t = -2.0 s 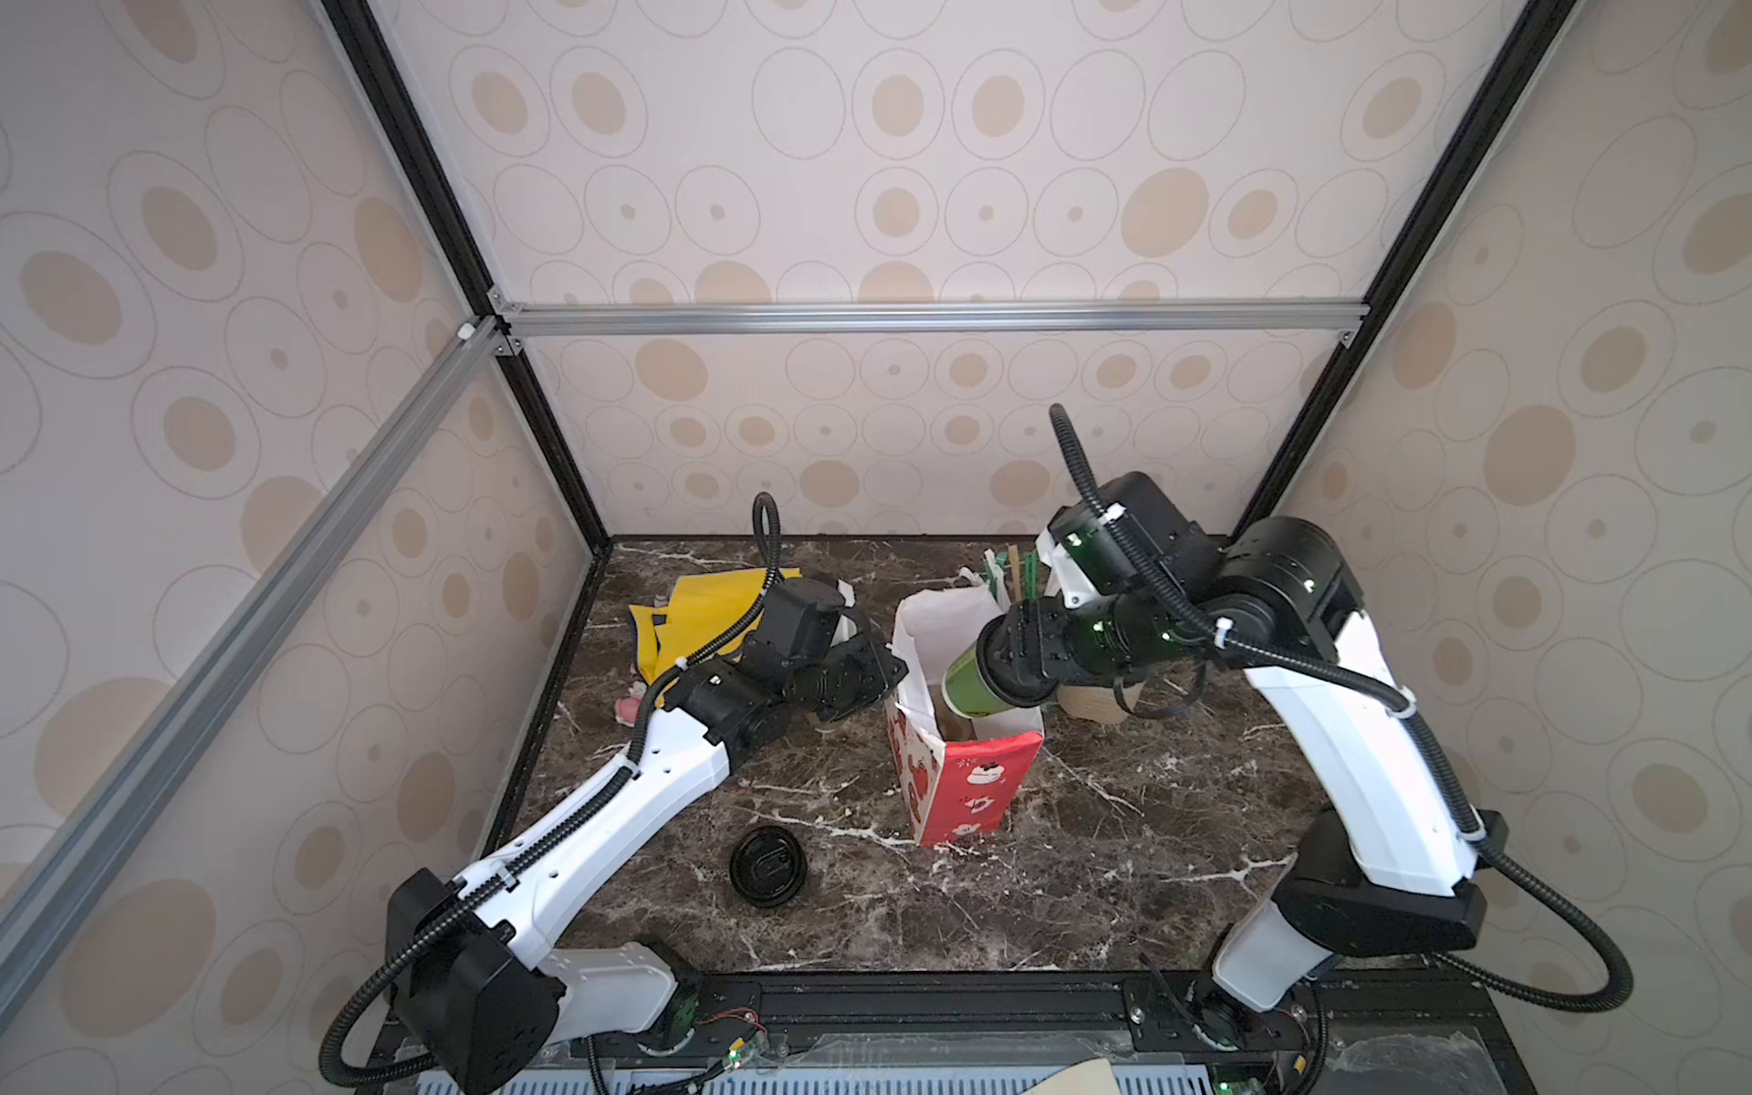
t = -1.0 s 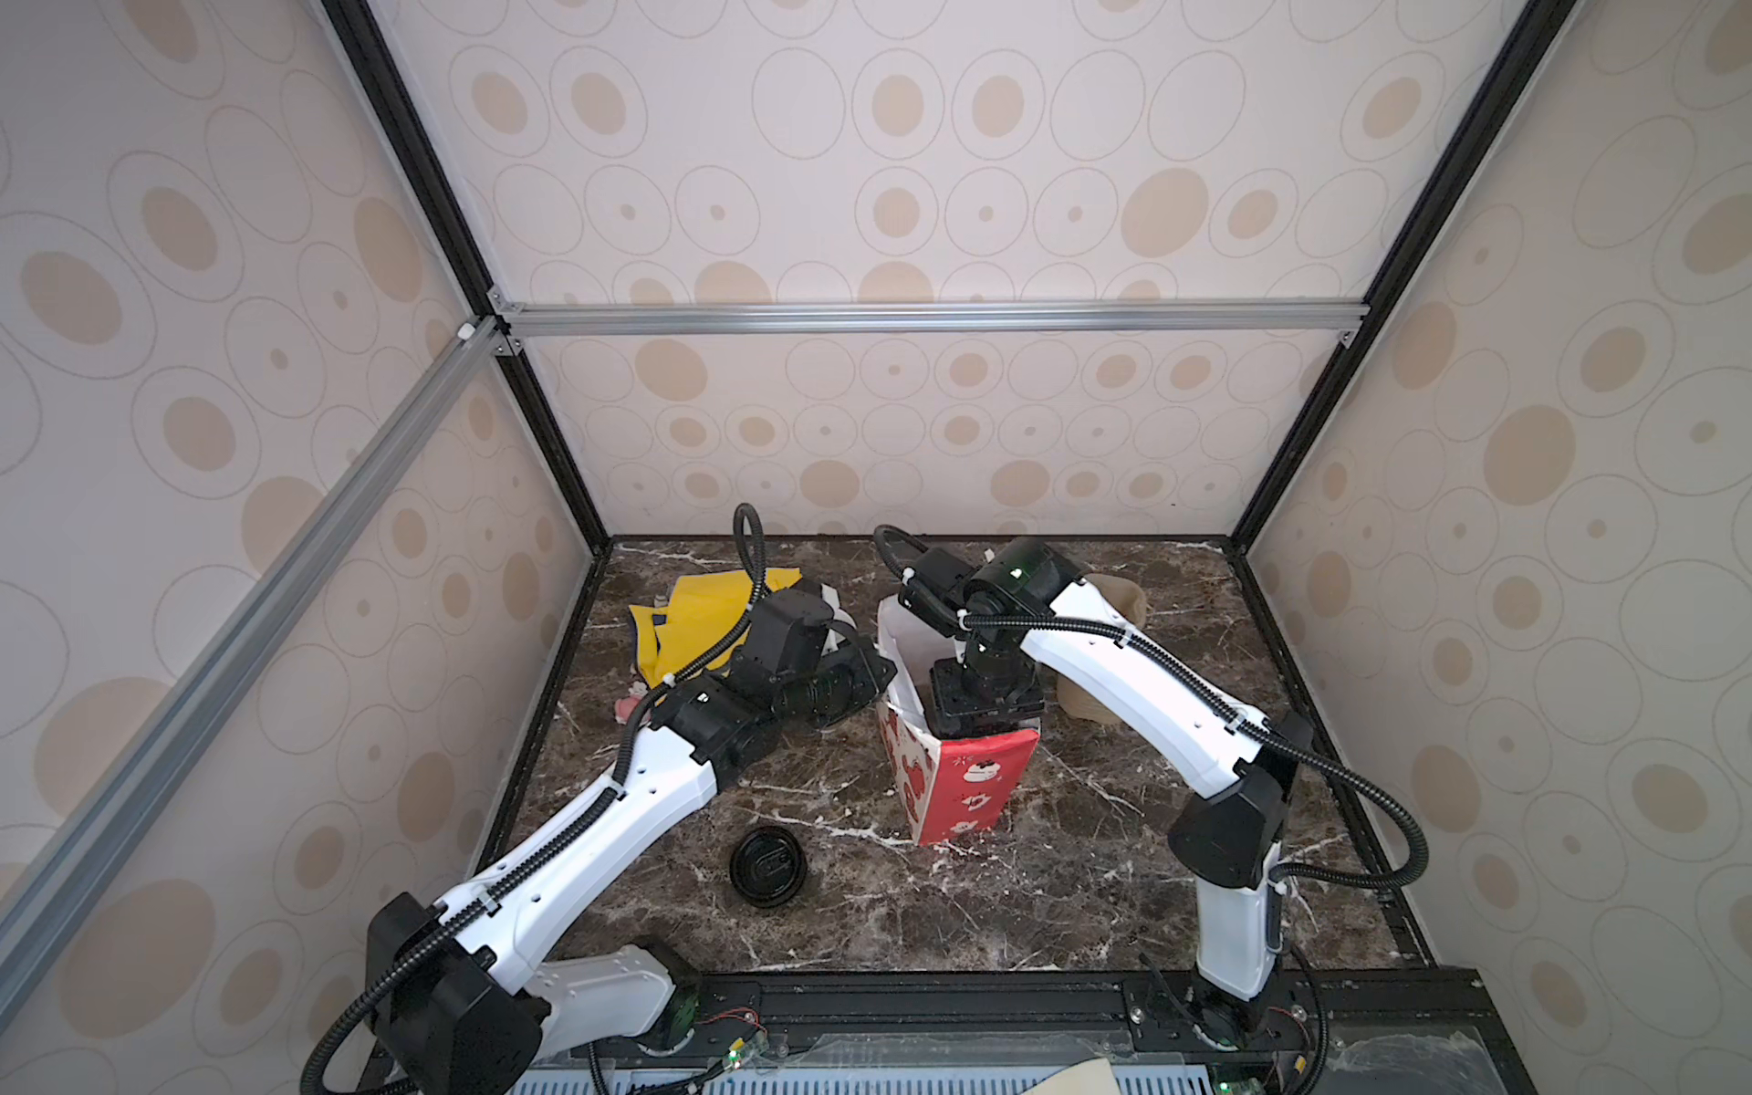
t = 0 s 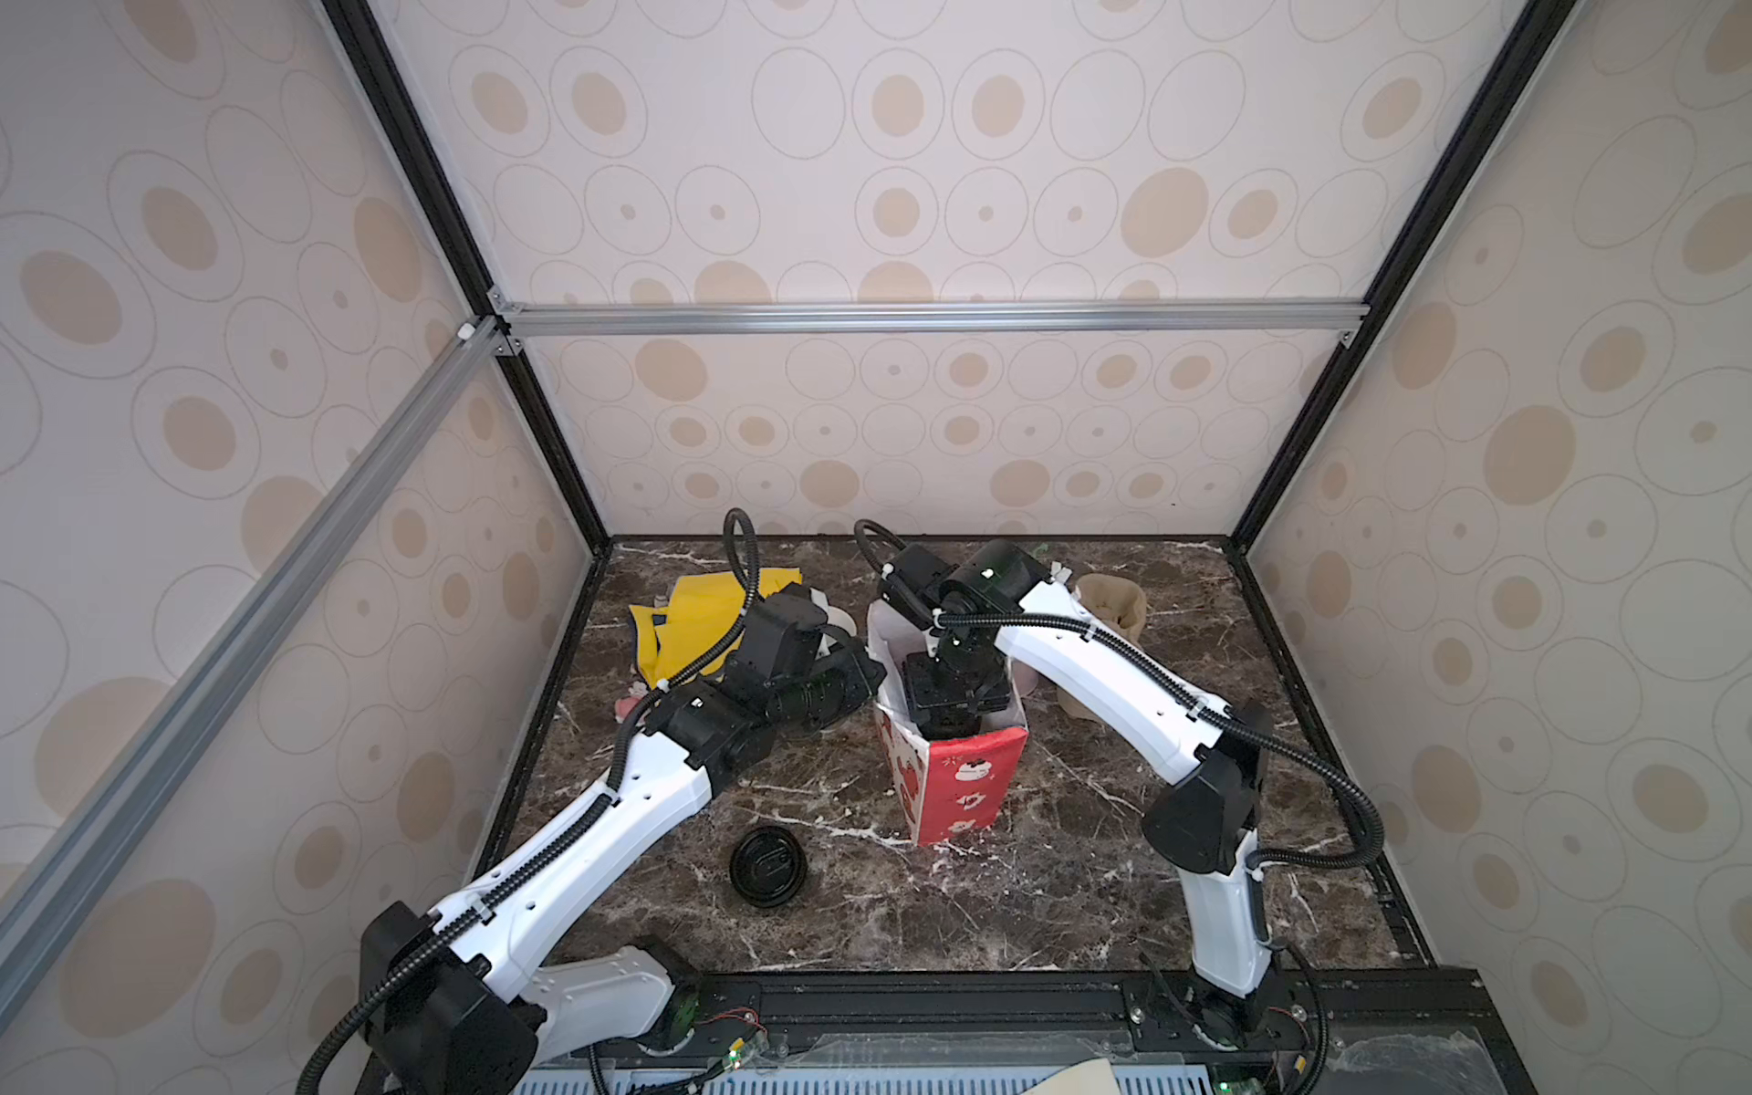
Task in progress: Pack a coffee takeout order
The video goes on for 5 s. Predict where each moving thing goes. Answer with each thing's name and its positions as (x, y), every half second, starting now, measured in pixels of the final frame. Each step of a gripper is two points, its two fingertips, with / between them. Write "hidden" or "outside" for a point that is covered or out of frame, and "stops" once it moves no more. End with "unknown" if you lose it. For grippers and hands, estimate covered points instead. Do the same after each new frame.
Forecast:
robot's right gripper: (919, 719)/(969, 712) (917, 729)/(966, 721) (916, 734)/(965, 726) (917, 736)/(966, 728) (923, 736)/(972, 728) (922, 742)/(971, 734) (923, 735)/(973, 728) (928, 738)/(979, 730) (921, 749)/(970, 741) stops

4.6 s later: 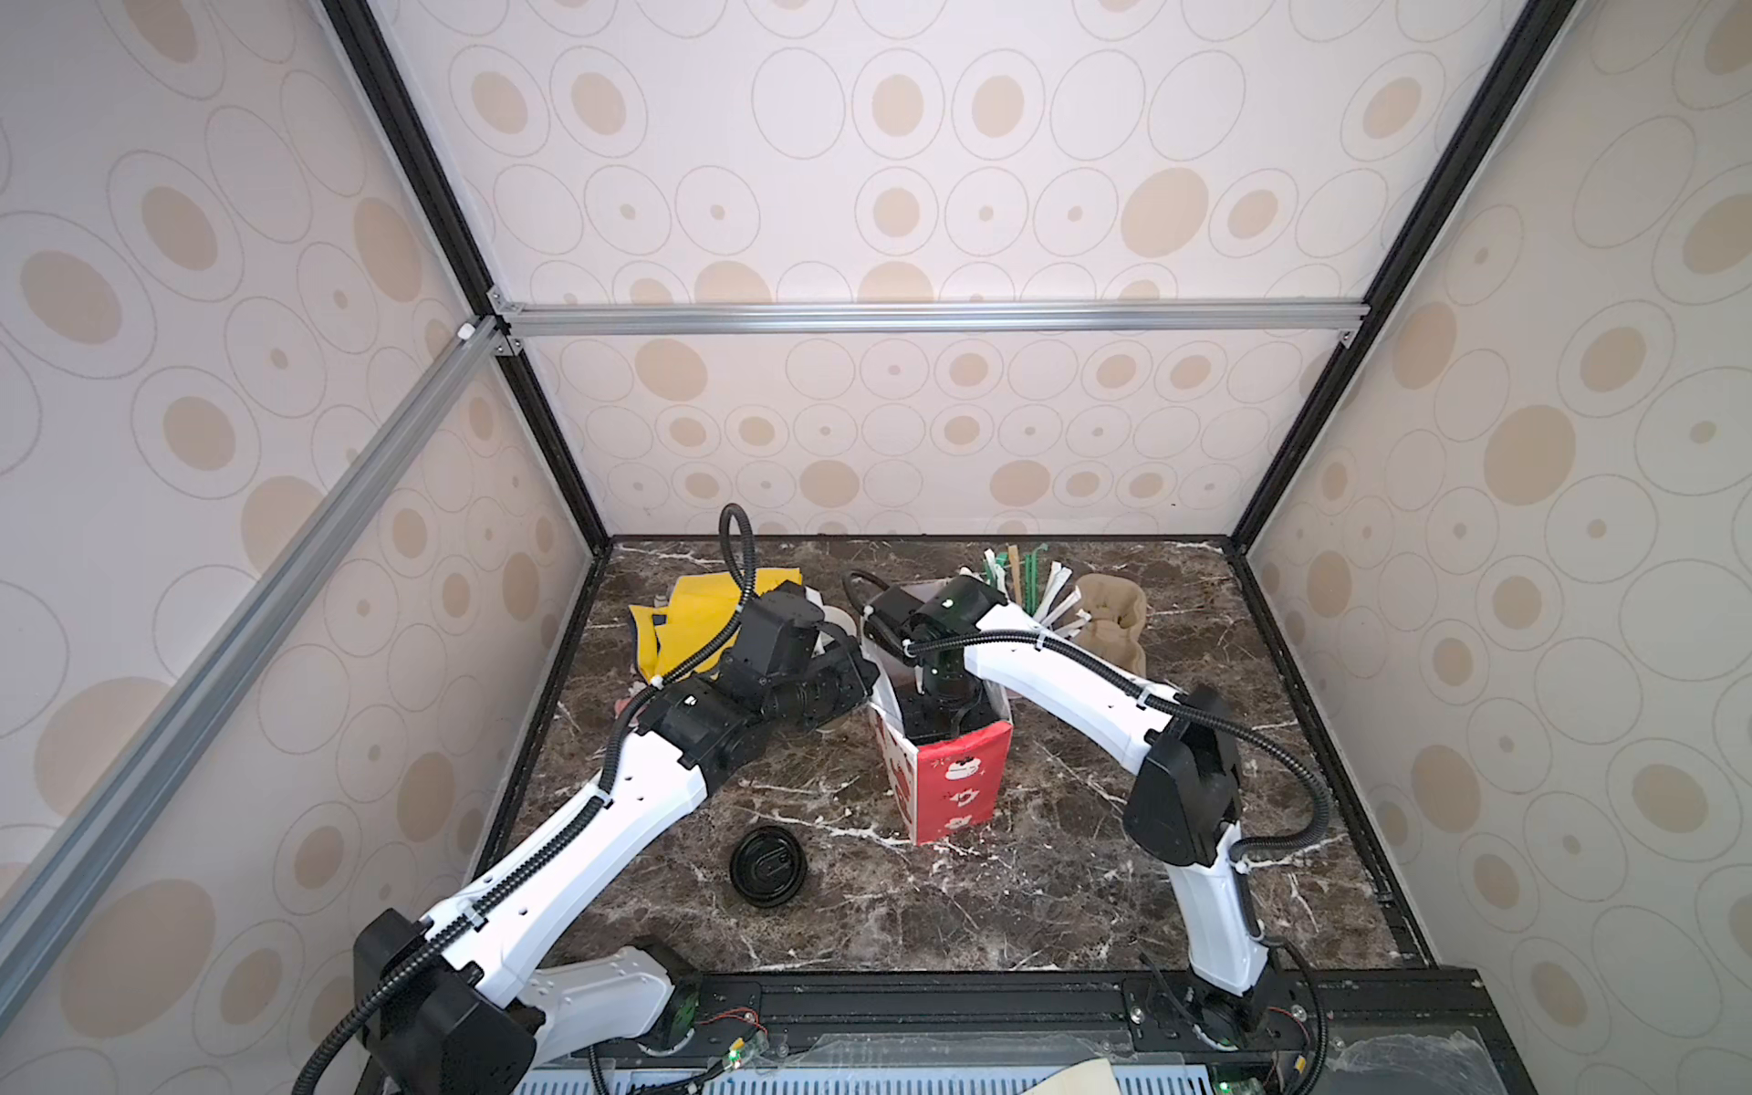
robot's left gripper: (873, 671)/(875, 670) (873, 671)/(875, 670) (870, 672)/(872, 671) (867, 671)/(868, 670) (865, 671)/(866, 670) (871, 674)/(873, 674) (880, 666)/(881, 665) (884, 664)/(889, 662) (863, 653)/(907, 638) (826, 613)/(871, 595) (809, 587)/(854, 568)
robot's right gripper: (917, 758)/(964, 750) (917, 760)/(965, 752) (916, 757)/(972, 748) (920, 743)/(985, 736) (929, 735)/(999, 731) (922, 723)/(985, 721) (911, 694)/(975, 686) (912, 650)/(976, 645) (1036, 611)/(1095, 618) (1049, 586)/(1086, 594) (1031, 542)/(1065, 556)

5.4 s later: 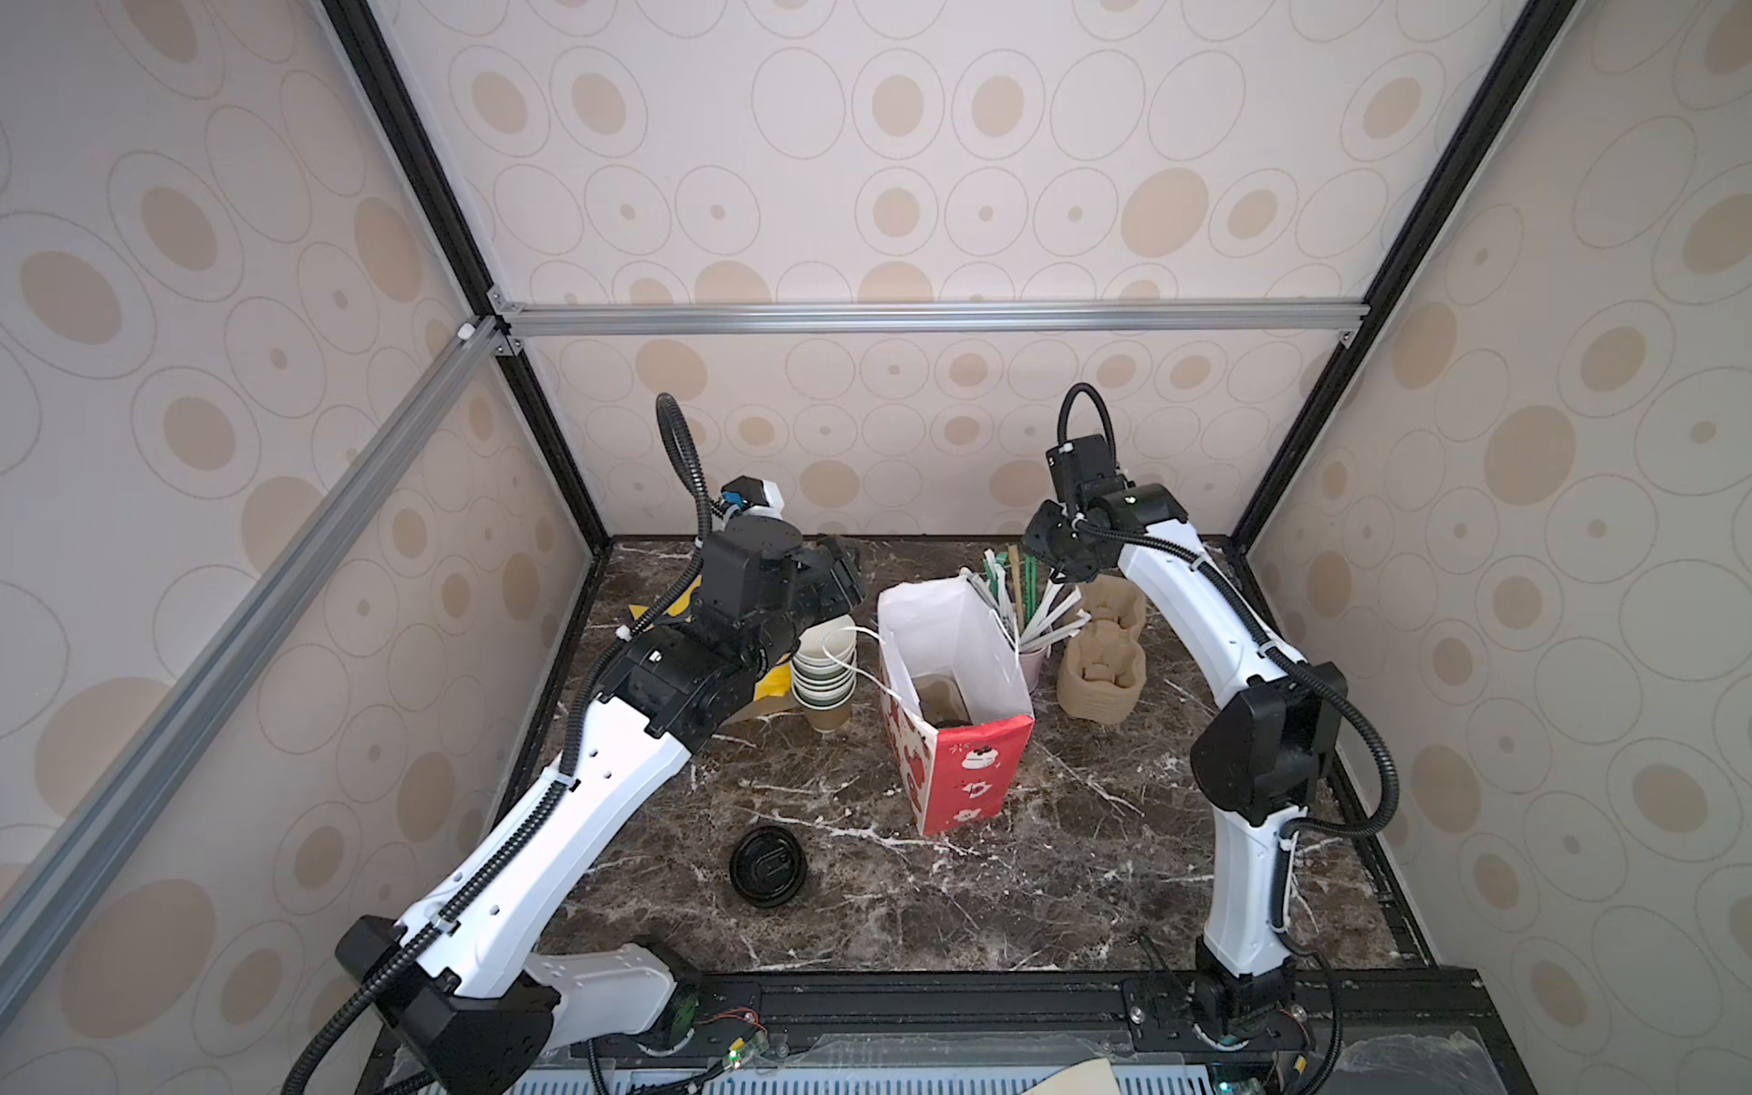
green straw: (1032, 600) (1032, 600) (1032, 600) (1033, 597) (1036, 585) (1039, 574) (1033, 561) (1015, 546) (983, 561) (928, 622) (913, 663)
robot's left gripper: (810, 567)/(856, 547) (808, 556)/(854, 537) (810, 554)/(856, 535) (812, 553)/(858, 534) (816, 551)/(862, 533) (828, 538)/(876, 528) (834, 538)/(883, 531) (831, 578)/(873, 562) (818, 605)/(857, 582) (805, 617)/(843, 592) (794, 613)/(832, 587)
robot's right gripper: (1031, 542)/(1059, 558) (1029, 544)/(1042, 553) (1037, 546)/(1040, 548) (1038, 549)/(1040, 550) (1036, 543)/(1038, 544) (1044, 522)/(1045, 523) (1059, 491)/(1060, 492) (1099, 432)/(1100, 433) (981, 518)/(982, 518) (920, 577)/(921, 577) (908, 611)/(909, 612)

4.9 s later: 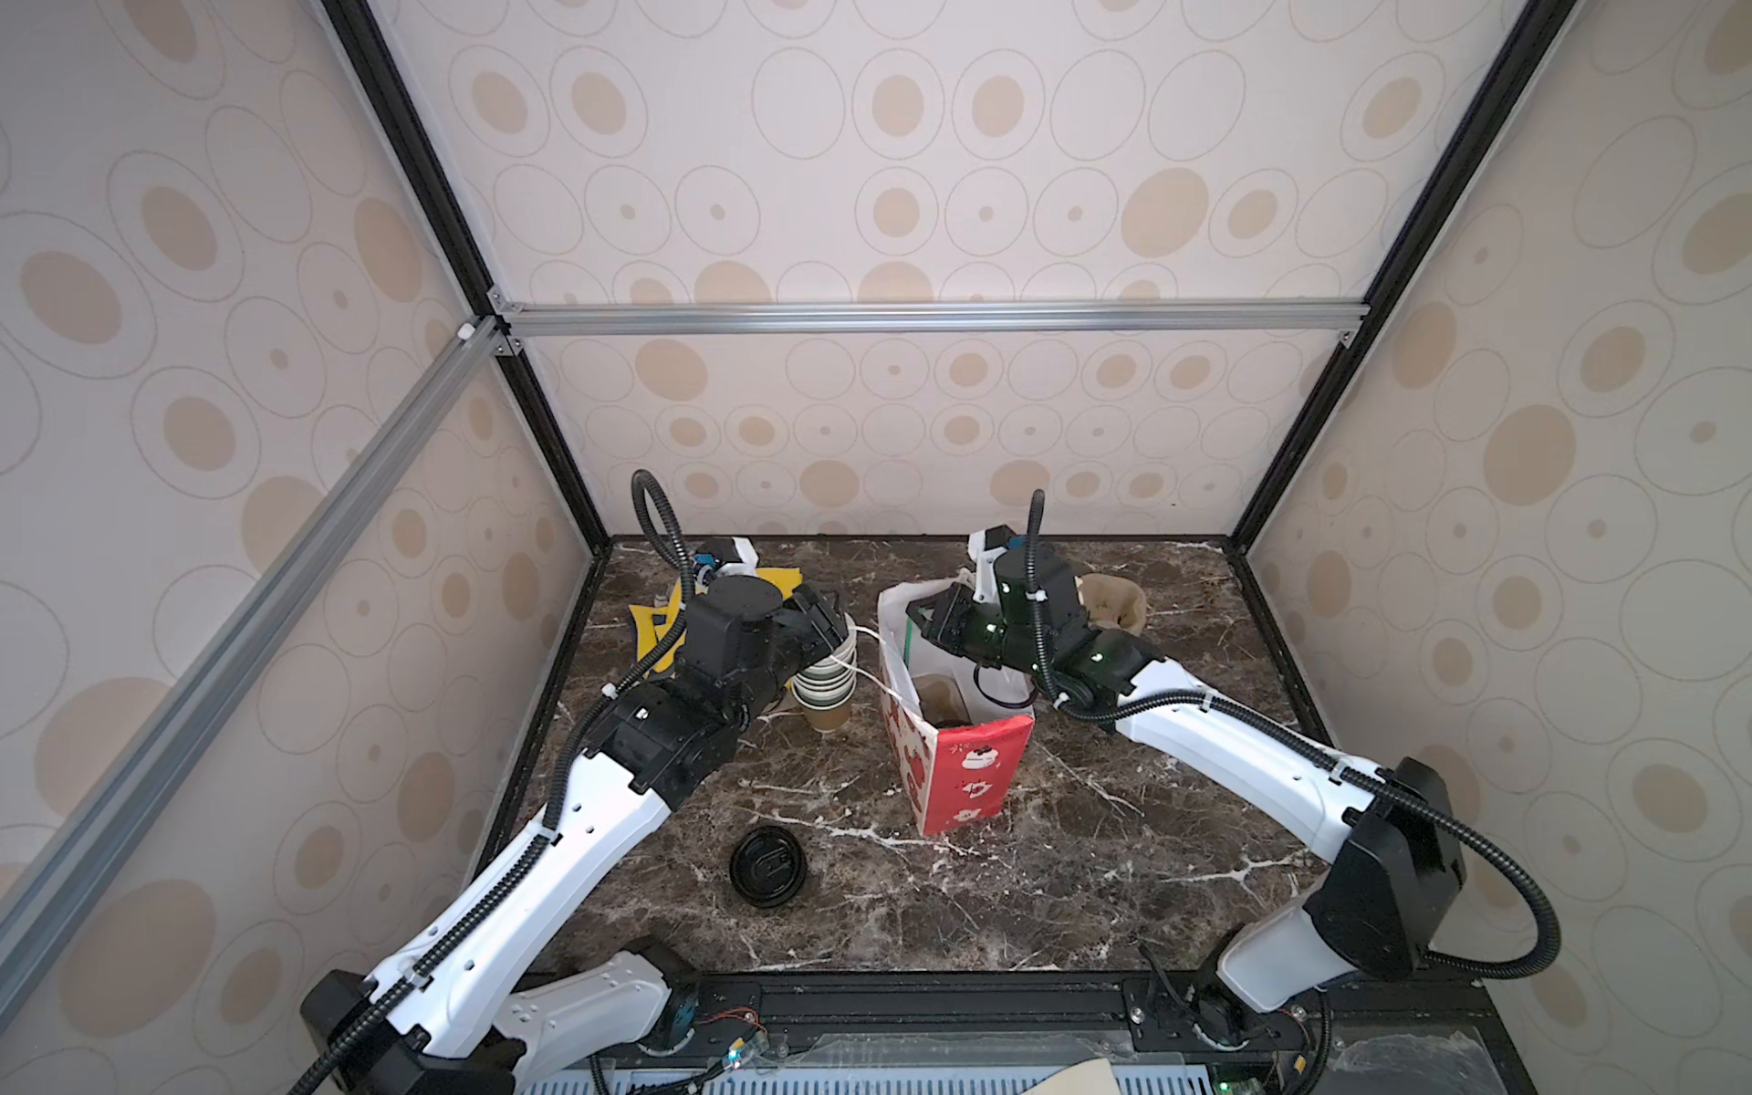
robot's left gripper: (798, 614)/(836, 589) (786, 608)/(826, 584) (782, 593)/(825, 572) (760, 586)/(804, 564) (751, 614)/(787, 599) (736, 624)/(775, 610) (655, 693)/(689, 671) (646, 719)/(674, 697) (672, 732)/(701, 701) (689, 722)/(706, 697) (699, 717)/(707, 702)
robot's right gripper: (908, 607)/(909, 608) (909, 634)/(912, 636) (900, 625)/(925, 636) (956, 575)/(985, 582) (1003, 605)/(1034, 611) (1015, 619)/(1045, 625) stops

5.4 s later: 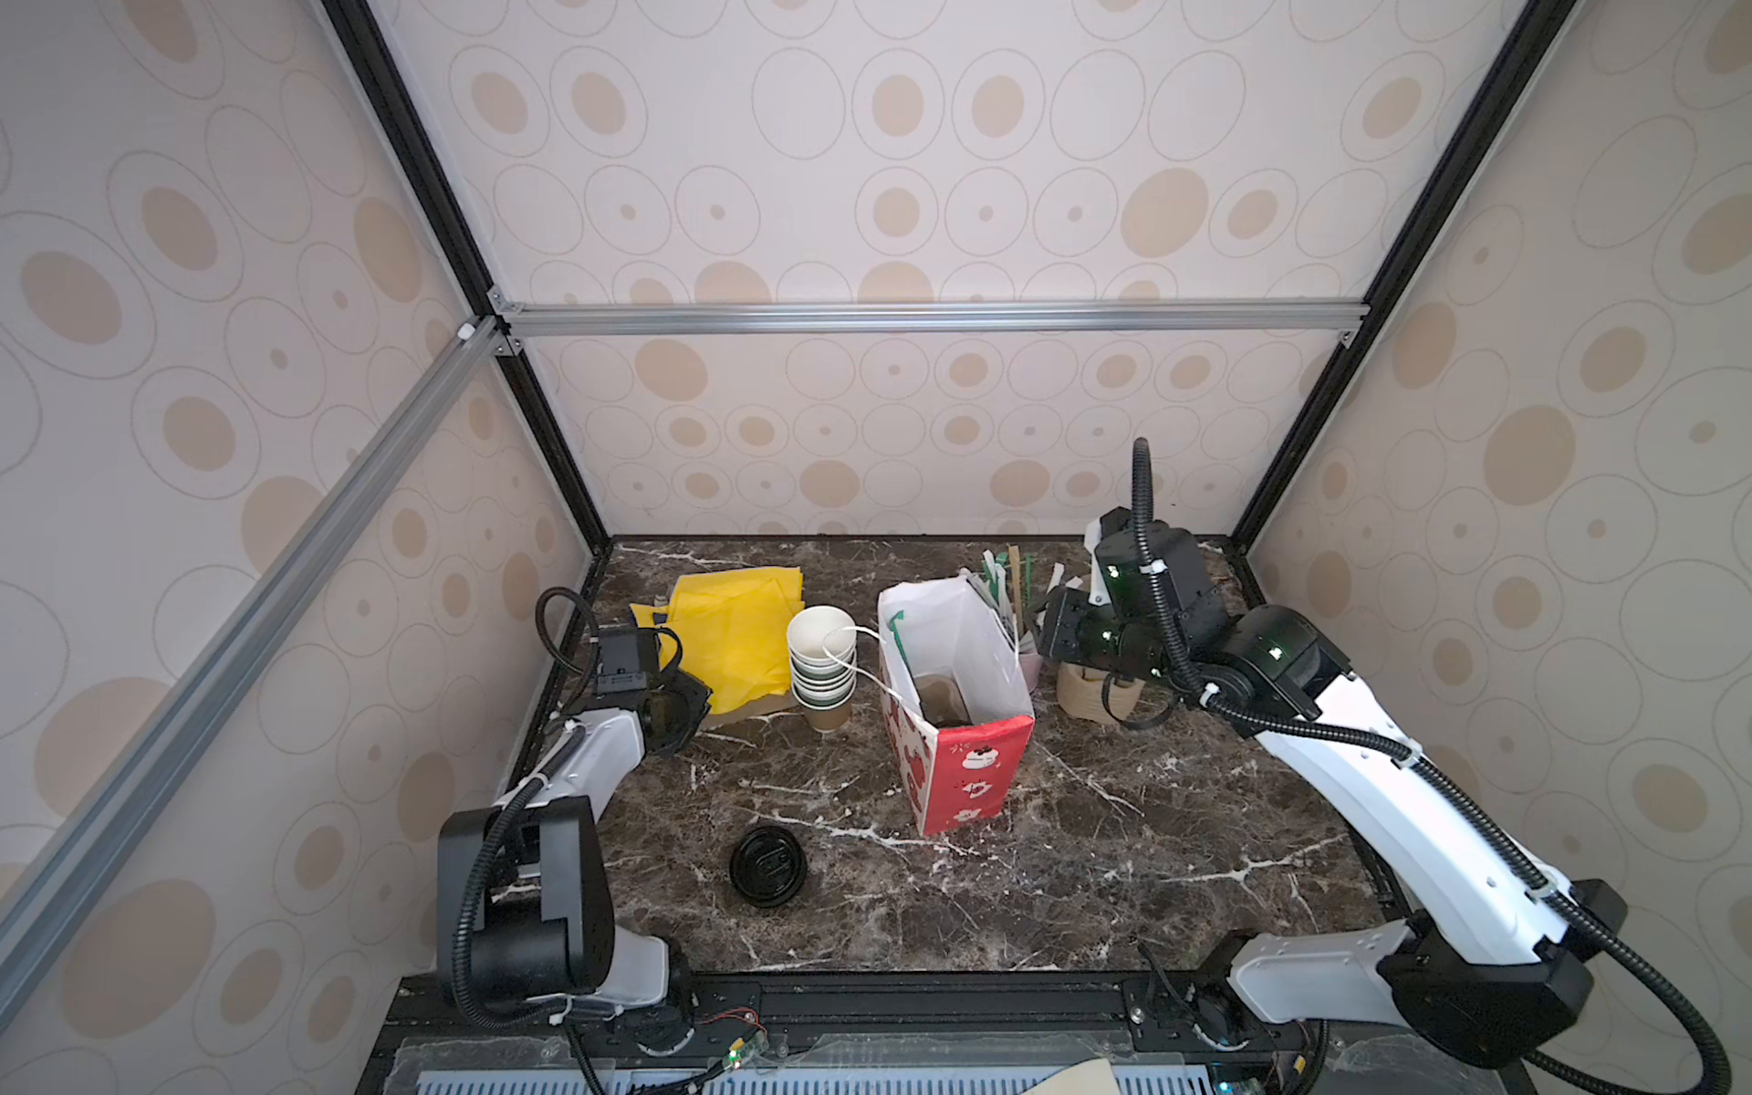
yellow napkin: (728, 638) (713, 625) (697, 612) (687, 598) (703, 577) (714, 567) (721, 575) (746, 579) (798, 574) (850, 569) (885, 561)
robot's left gripper: (699, 711)/(703, 703) (697, 704)/(698, 703) (661, 622)/(662, 620) (654, 522)/(655, 520) (706, 491)/(707, 490) (710, 509)/(711, 509) (709, 519)/(716, 515) (621, 484)/(688, 462) (741, 478)/(795, 516) (826, 529)/(858, 607) (843, 543)/(873, 626)
robot's right gripper: (1029, 613)/(1060, 620) (1031, 615)/(1061, 622) (1036, 587)/(1068, 594) (952, 526)/(980, 522) (780, 571)/(823, 530) (721, 571)/(760, 536) (726, 568)/(730, 565) (755, 561)/(756, 561) (883, 519)/(884, 519) (868, 554)/(869, 554) (848, 546)/(848, 546)

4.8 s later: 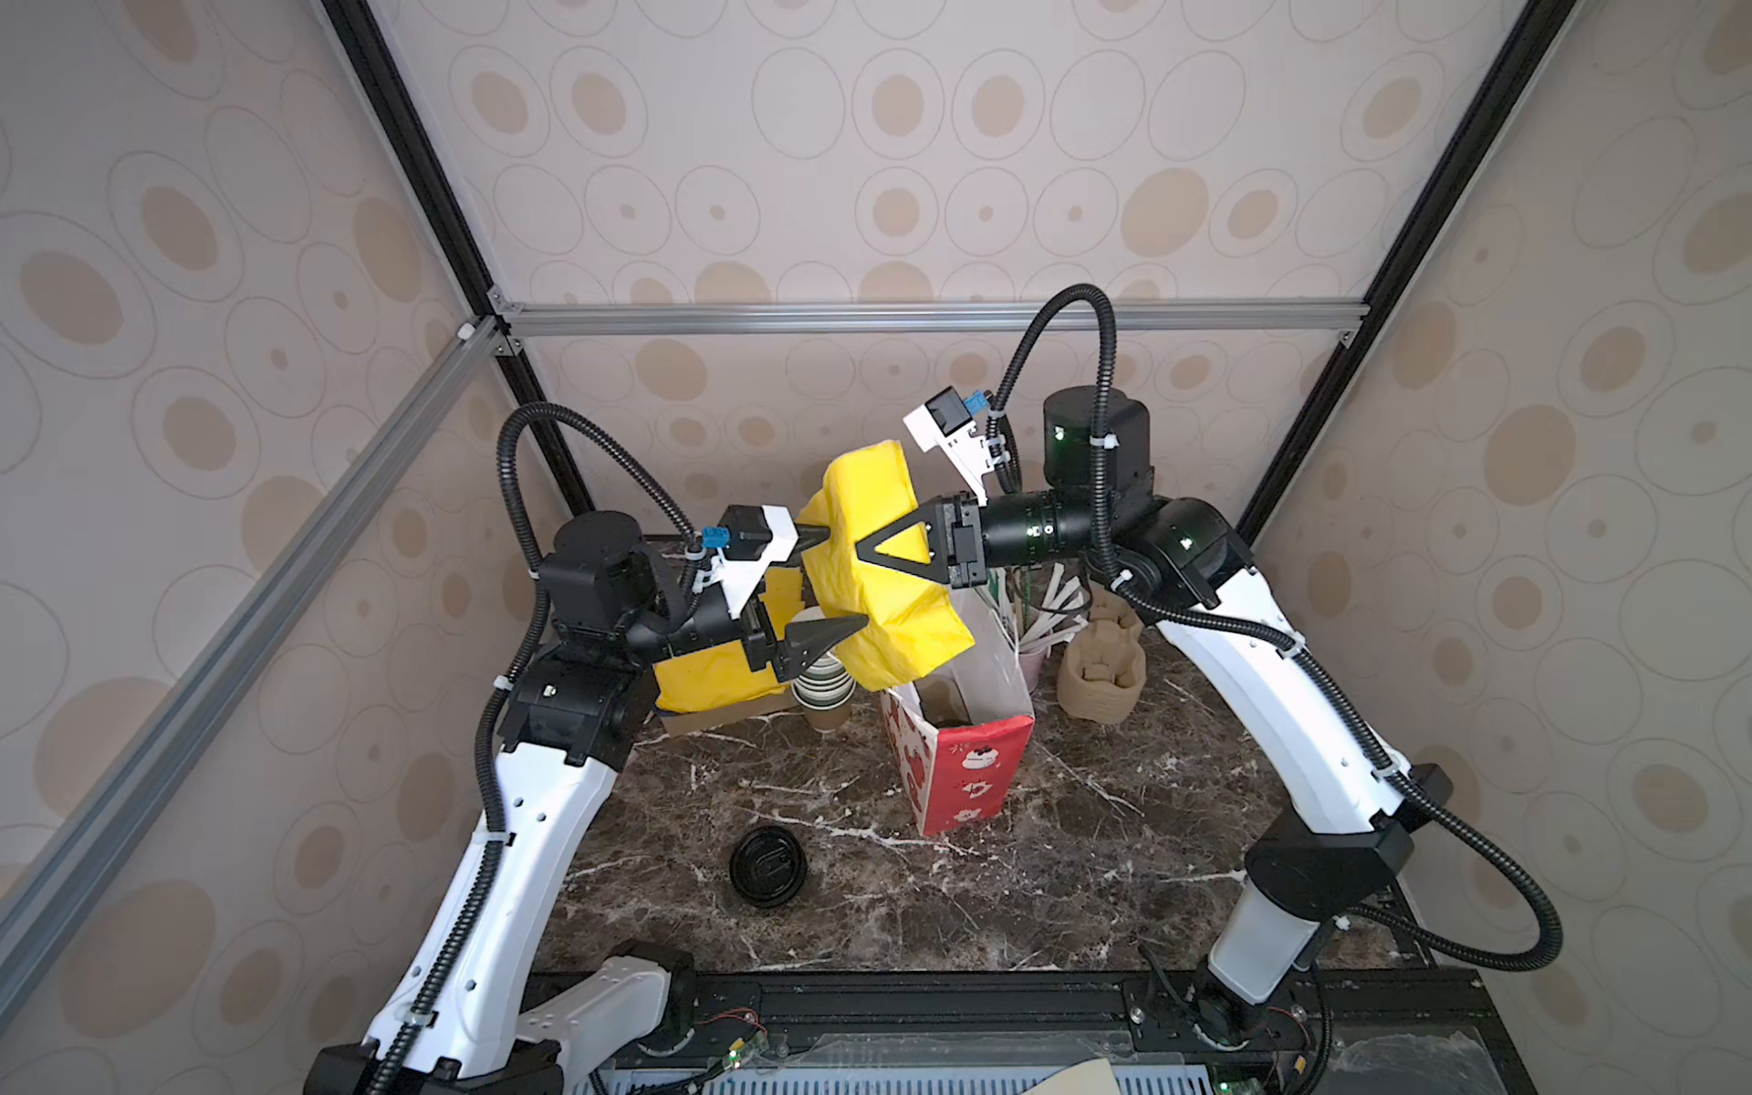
yellow napkin: (881, 567) (880, 566) (874, 585) (879, 597) (876, 614) (871, 647) (872, 660) (886, 661) (928, 646) (931, 657) (942, 671)
robot's left gripper: (833, 538)/(866, 620) (853, 558)/(875, 628) (862, 592)/(869, 613) (864, 607)/(864, 609) (877, 607)/(877, 609) (884, 627)/(885, 629) (884, 633)/(885, 635) (878, 613)/(887, 653) (805, 566)/(863, 639) (693, 557)/(777, 564) (688, 563)/(769, 561)
robot's right gripper: (859, 550)/(859, 549) (833, 546)/(834, 546) (826, 549)/(827, 549) (877, 543)/(900, 523) (897, 634)/(928, 559) (866, 672)/(888, 593) (890, 661)/(901, 623) (894, 652)/(895, 649) (977, 621)/(978, 619) (959, 627)/(960, 626) (952, 646)/(953, 645)

